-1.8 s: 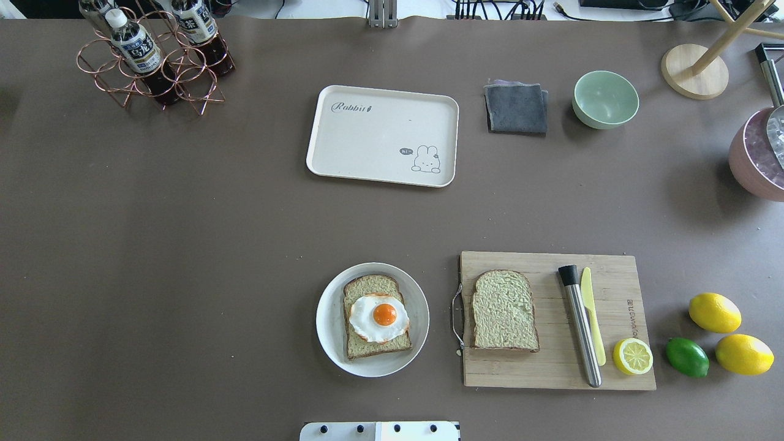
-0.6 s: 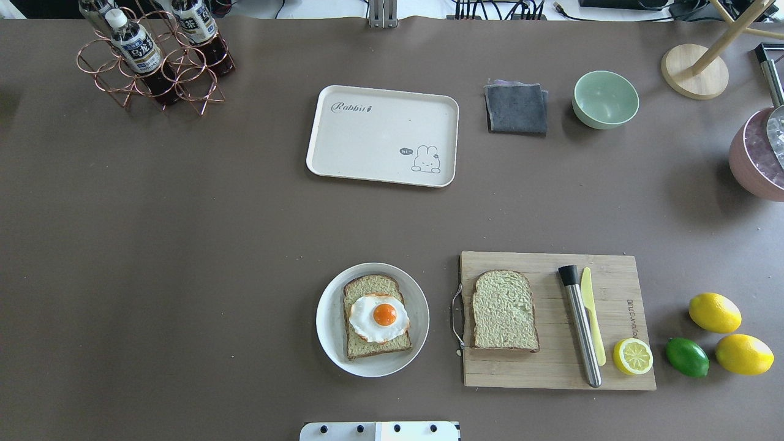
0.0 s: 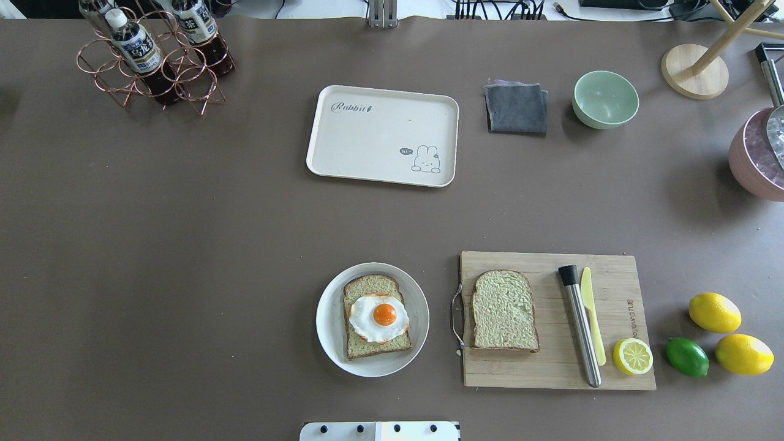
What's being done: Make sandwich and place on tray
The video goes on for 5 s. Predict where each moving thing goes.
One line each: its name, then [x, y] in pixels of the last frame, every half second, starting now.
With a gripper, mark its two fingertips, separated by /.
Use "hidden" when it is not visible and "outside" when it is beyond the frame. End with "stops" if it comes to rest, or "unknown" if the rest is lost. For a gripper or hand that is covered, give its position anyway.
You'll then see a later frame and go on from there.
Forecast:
robot's left gripper: outside outside outside [42, 104]/[79, 119] [138, 157]/[178, 161] [208, 192]/[249, 195] [217, 197]/[258, 200] [221, 198]/[262, 200] stops
robot's right gripper: outside outside outside [774, 165]/outside [688, 186]/[734, 191] [593, 236]/[641, 248] [542, 282]/[587, 294] [526, 309]/[568, 317] [522, 320]/[558, 326] [522, 328]/[554, 332] [520, 334]/[552, 339]

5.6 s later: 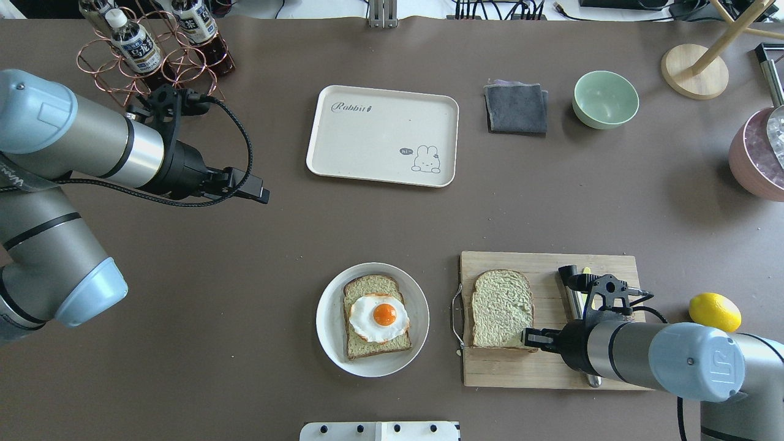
plain bread slice: [503, 311] [501, 306] [498, 300] [469, 298] [421, 300] [392, 305] [383, 310] [375, 315] [374, 318] [379, 320] [381, 320]
robot's right gripper: [525, 338]/[538, 340] [529, 338]/[531, 338] [528, 325]/[530, 326] [504, 317]/[505, 318] [447, 320]/[448, 320] [405, 328]/[406, 328] [392, 332]/[393, 331] [397, 335]/[398, 334] [408, 336]/[409, 336] [416, 337]/[417, 336] [407, 333]/[425, 328]

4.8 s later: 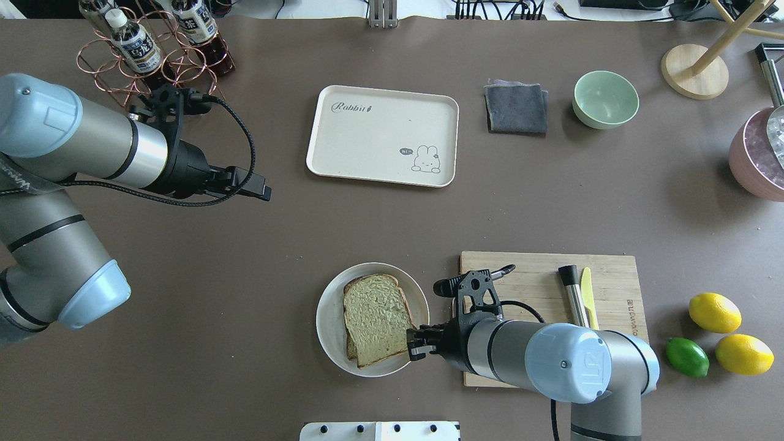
plain bread slice: [381, 320] [381, 320] [381, 320] [381, 320] [381, 320] [381, 320] [381, 320] [383, 320] [385, 310] [387, 297] [388, 283]
round white plate: [372, 320] [372, 320] [372, 320] [372, 320] [372, 320] [372, 320] [373, 320] [374, 320] [377, 308] [380, 291] [382, 274]
brown-crusted bread slice: [376, 317] [376, 317] [376, 317] [376, 317] [376, 317] [376, 317] [376, 317] [378, 317] [380, 306] [382, 290] [385, 273]
robot's left gripper: [226, 192]/[267, 194] [228, 195]/[270, 198] [244, 217]/[286, 220] [267, 258]/[309, 261] [278, 290]/[320, 293] [287, 311]/[328, 312] [299, 324]/[333, 326] [316, 325]/[337, 326] [325, 321]/[337, 322] [328, 311]/[329, 311] [329, 271]/[330, 271]
robot's right gripper: [413, 335]/[419, 333] [412, 313]/[451, 303] [499, 238]/[541, 237] [617, 188]/[662, 183] [745, 169]/outside outside outside stops

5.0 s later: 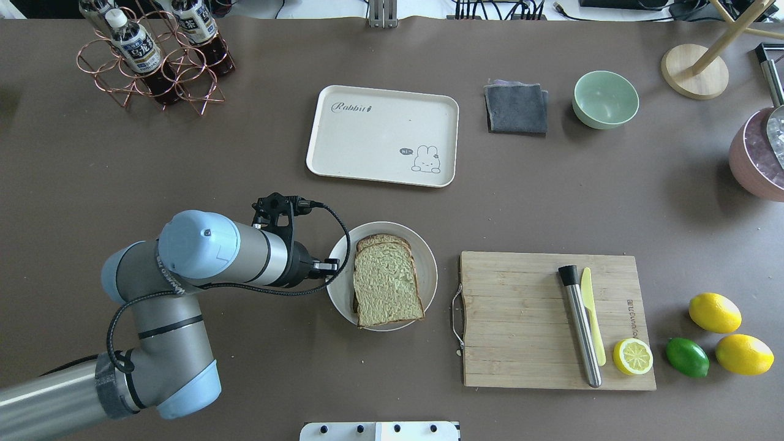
plain bread slice: [388, 284] [394, 221] [399, 164] [395, 131] stops
round white plate: [382, 276] [388, 214] [391, 158] [387, 127] stops
brown-crusted bread slice: [385, 274] [392, 214] [395, 157] [391, 127] stops
robot's left gripper: [329, 273]/[330, 273] [338, 210]/[339, 210] [342, 152]/[343, 152] [340, 118]/[341, 118] [342, 119]/[344, 119] [329, 120]/[357, 124] [299, 135]/[332, 139] [227, 138]/[267, 142] [75, 96]/[117, 109] outside outside

